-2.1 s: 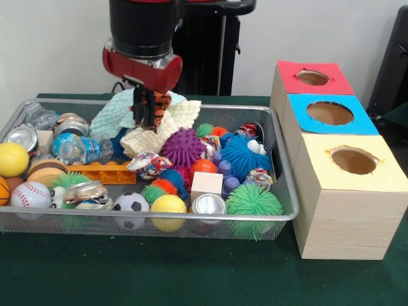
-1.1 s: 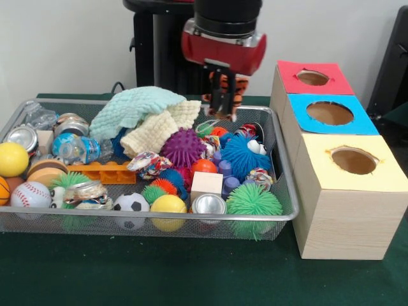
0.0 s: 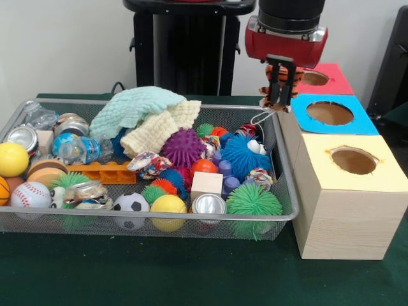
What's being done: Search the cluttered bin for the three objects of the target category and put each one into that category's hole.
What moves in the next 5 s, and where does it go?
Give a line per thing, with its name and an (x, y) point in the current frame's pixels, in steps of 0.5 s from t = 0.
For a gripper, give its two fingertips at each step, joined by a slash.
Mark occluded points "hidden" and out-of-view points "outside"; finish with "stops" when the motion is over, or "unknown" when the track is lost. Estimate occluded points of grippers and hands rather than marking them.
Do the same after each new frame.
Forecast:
orange striped plush tiger: (280, 87) (294, 85) (316, 88) (319, 86) (302, 74) (284, 64) (281, 65) (283, 64) (294, 60) (303, 65) (305, 66)
gripper: (274, 104)/(274, 104) (288, 102)/(288, 102) (313, 105)/(313, 105) (318, 107)/(318, 107) (292, 87)/(292, 87) (276, 80)/(276, 80) (272, 82)/(272, 82) (275, 78)/(275, 78) (288, 73)/(288, 73) (298, 78)/(298, 78) (299, 81)/(299, 81)

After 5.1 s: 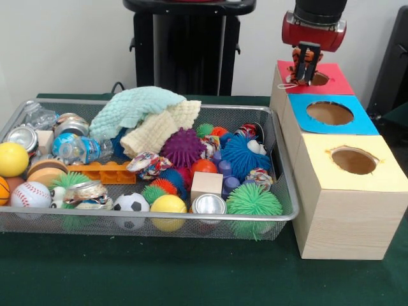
orange striped plush tiger: (305, 66) (303, 48) (302, 34) (307, 32) (312, 36) (315, 37) (318, 37) (320, 37) (322, 36) (321, 39) (326, 43)
gripper: (299, 79)/(299, 79) (296, 63)/(296, 63) (296, 47)/(296, 47) (302, 45)/(302, 45) (308, 49)/(308, 49) (313, 50)/(313, 50) (312, 49)/(312, 49) (315, 50)/(315, 50) (316, 49)/(316, 49) (314, 52)/(314, 52) (321, 56)/(321, 56)

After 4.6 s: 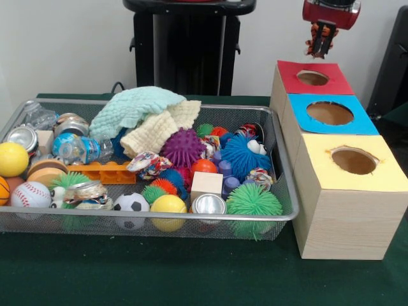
orange striped plush tiger: (321, 40) (327, 43) (334, 46) (338, 47) (330, 49) (323, 51) (319, 52) hidden hidden hidden hidden
gripper: (315, 52)/(315, 52) (322, 56)/(322, 56) (329, 58)/(329, 58) (333, 59)/(333, 59) (325, 61)/(325, 61) (312, 64)/(312, 64) (312, 64)/(312, 64) (322, 67)/(301, 62) stops

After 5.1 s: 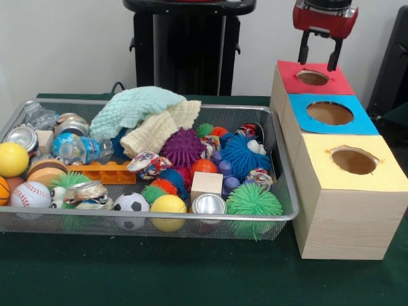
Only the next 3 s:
gripper: (322, 69)/(301, 64) (313, 72)/(292, 66) (300, 79)/(278, 74) (276, 80)/(252, 74) (232, 87)/(208, 79) (186, 102)/(164, 93) (175, 116)/(152, 107)

